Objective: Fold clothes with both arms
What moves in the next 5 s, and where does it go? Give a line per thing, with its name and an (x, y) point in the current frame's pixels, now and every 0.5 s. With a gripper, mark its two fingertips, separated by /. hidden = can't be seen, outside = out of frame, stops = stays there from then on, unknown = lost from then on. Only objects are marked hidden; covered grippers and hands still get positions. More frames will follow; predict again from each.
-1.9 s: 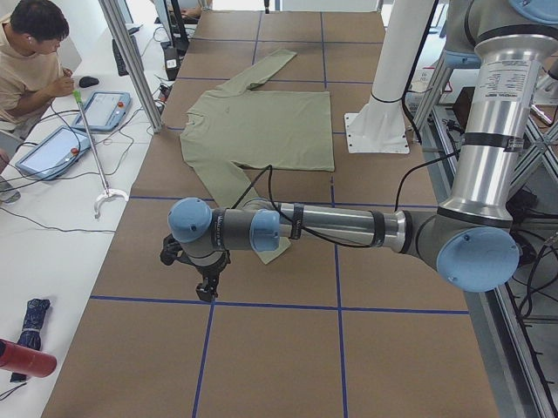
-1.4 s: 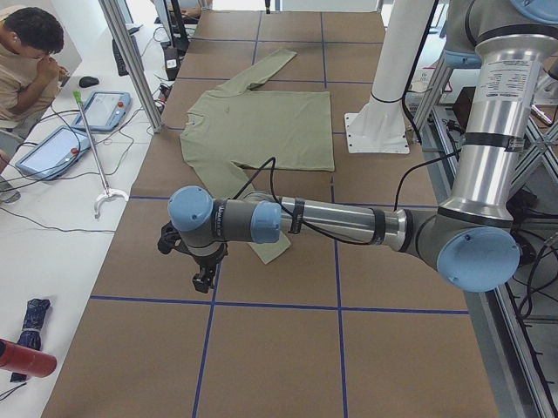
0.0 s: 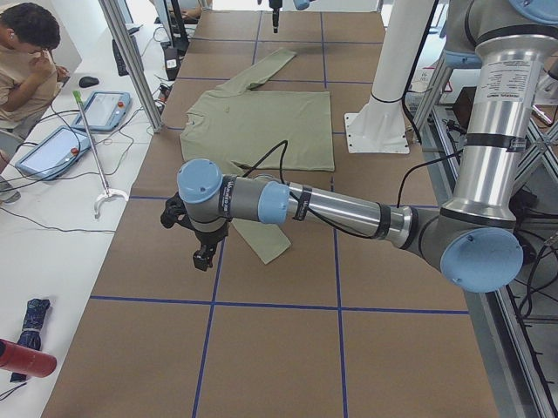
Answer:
robot's right gripper: (277, 36)/(278, 30) (280, 46)/(282, 41) (281, 48)/(283, 43) (281, 51)/(282, 46) (281, 52)/(283, 47) (279, 53)/(281, 50) (278, 52)/(278, 52) (275, 49)/(275, 49) (265, 58)/(265, 57) (251, 75)/(251, 75) (251, 102)/(251, 102)

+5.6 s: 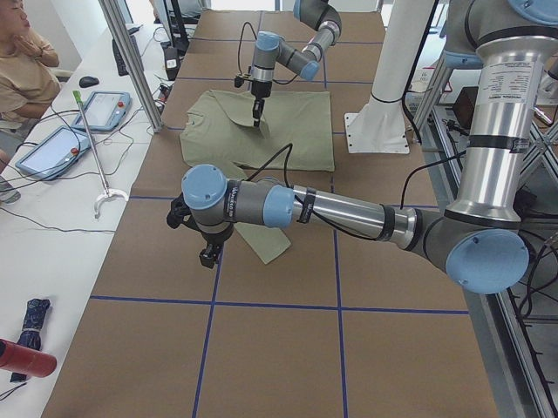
robot's left gripper: (215, 260)/(230, 232) (216, 258)/(230, 229) (219, 247)/(234, 220) (235, 251)/(245, 225) (254, 257)/(261, 233) (258, 264)/(265, 243) (262, 267)/(268, 248) (266, 267)/(271, 250) (267, 259)/(269, 252) (268, 230)/(268, 230) (263, 170)/(264, 169)
robot's right gripper: (256, 127)/(256, 127) (243, 138)/(245, 135) (235, 128)/(242, 121) (232, 85)/(240, 81) (235, 61)/(242, 58) (237, 59)/(243, 56) (238, 59)/(245, 56) (239, 59)/(245, 56) (239, 59)/(245, 56) (240, 59)/(247, 56) (246, 50)/(252, 48)

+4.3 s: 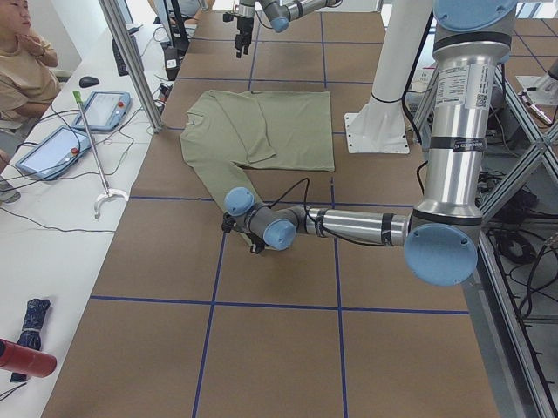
olive green long-sleeve shirt: (251, 142) (252, 138) (253, 135) (256, 131) stops
robot's left gripper: (267, 246)/(267, 245) (268, 194)/(268, 194) (258, 125)/(258, 124) (249, 82)/(249, 81) (254, 78)/(254, 77) (259, 77)/(259, 76) (260, 73)/(260, 60) (255, 88)/(256, 73) (248, 111)/(251, 96) (248, 126)/(251, 112) (249, 134)/(252, 120)
robot's right gripper: (239, 59)/(246, 56) (244, 54)/(250, 52) (251, 42)/(256, 40) (254, 37)/(259, 35) (255, 37)/(259, 35) (254, 37)/(259, 35) (255, 40)/(260, 38) (266, 55)/(273, 53) (289, 72)/(296, 70) (309, 86)/(316, 81) (321, 95)/(329, 89)

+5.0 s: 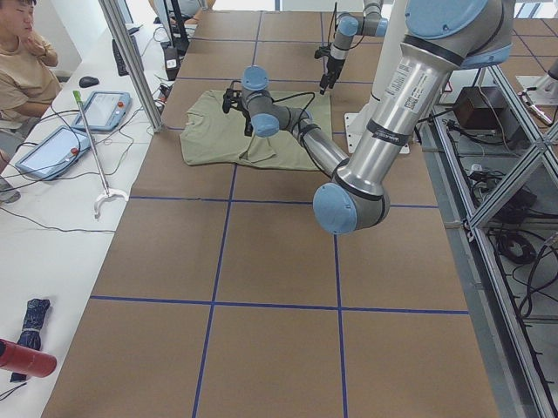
robot's left gripper: (249, 134)/(253, 120) (250, 135)/(253, 120) (250, 134)/(253, 120) (250, 134)/(253, 120) (253, 133)/(255, 118) (287, 133)/(285, 118) (318, 157)/(314, 145) (332, 169)/(328, 159) (334, 171)/(331, 163) (333, 172)/(331, 165) (333, 171)/(331, 168)

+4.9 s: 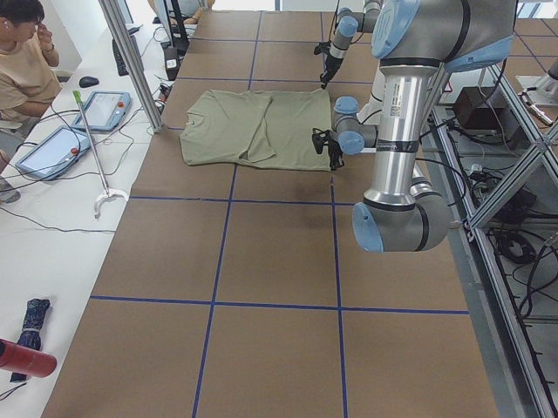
olive green long-sleeve shirt: (258, 129) (259, 127) (261, 125) (262, 125) (263, 125) (261, 125) (251, 127) (241, 129) (238, 130) stops
robot's left gripper: (333, 171)/(331, 167) (332, 166)/(332, 166) (336, 150)/(336, 150) (342, 142)/(341, 142) (339, 128)/(339, 128) (288, 127)/(288, 127) (247, 141)/(247, 141) (223, 156)/(223, 156) (212, 162)/(212, 162) stops
robot's right gripper: (323, 89)/(323, 89) (322, 89)/(322, 89) (324, 84)/(325, 84) (334, 74)/(334, 74) (329, 66)/(329, 66) (296, 68)/(296, 68) (260, 70)/(260, 70) (238, 82)/(238, 82) (226, 86)/(226, 86) (223, 87)/(223, 86) (221, 87)/(223, 85)

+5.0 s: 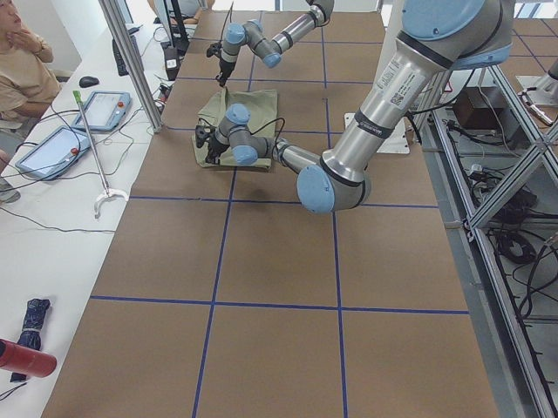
olive green long-sleeve shirt: (236, 130) (236, 130) (236, 130) (236, 130) (236, 130) (236, 130) (258, 120) (278, 112) (290, 110) (303, 107) (305, 107)
robot's left gripper: (208, 162)/(207, 161) (208, 154)/(208, 148) (218, 148)/(218, 141) (215, 145)/(215, 138) (212, 142)/(212, 136) (212, 141)/(212, 135) (215, 139)/(215, 133) (232, 131)/(232, 124) (240, 128)/(240, 120) (262, 133)/(261, 124) (285, 141)/(282, 133)
robot's right gripper: (221, 87)/(223, 85) (222, 83)/(227, 78) (252, 85)/(258, 81) (268, 93)/(275, 89) (272, 94)/(277, 91) (277, 91)/(277, 91) (304, 87)/(304, 87) (343, 87)/(343, 86) (362, 86)/(362, 86) (327, 78)/(335, 74) (285, 68)/(295, 64)

